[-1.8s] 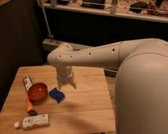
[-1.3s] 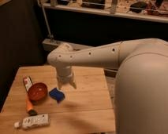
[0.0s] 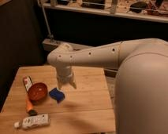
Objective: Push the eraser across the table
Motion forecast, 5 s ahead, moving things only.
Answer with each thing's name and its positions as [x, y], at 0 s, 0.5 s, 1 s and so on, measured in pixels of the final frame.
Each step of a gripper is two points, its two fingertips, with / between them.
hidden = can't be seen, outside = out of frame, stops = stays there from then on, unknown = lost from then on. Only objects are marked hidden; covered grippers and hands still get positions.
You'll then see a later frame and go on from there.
robot's right gripper: [59, 88]/[75, 86] [59, 88]/[75, 86] [59, 88]/[75, 86] [59, 88]/[75, 86] [55, 86]/[72, 83] [48, 77]/[65, 74] [37, 69]/[53, 65] [35, 67]/[42, 65] [36, 71]/[37, 70] [35, 73]/[36, 73] [36, 74]/[37, 74]

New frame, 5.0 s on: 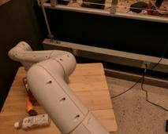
black eraser with white label: [28, 84] [28, 84] hidden hidden hidden hidden [16, 95] [10, 98] [5, 100] [5, 100] hidden
robot's right gripper: [36, 74]/[37, 74] [35, 77]/[36, 76] [32, 80]/[33, 79] [31, 81]/[32, 81] [32, 80]/[33, 80] [30, 83]/[31, 82] [20, 89]/[21, 88] [1, 101]/[2, 100] [11, 91]/[12, 90] [16, 91]/[17, 91] [13, 97]/[14, 96]

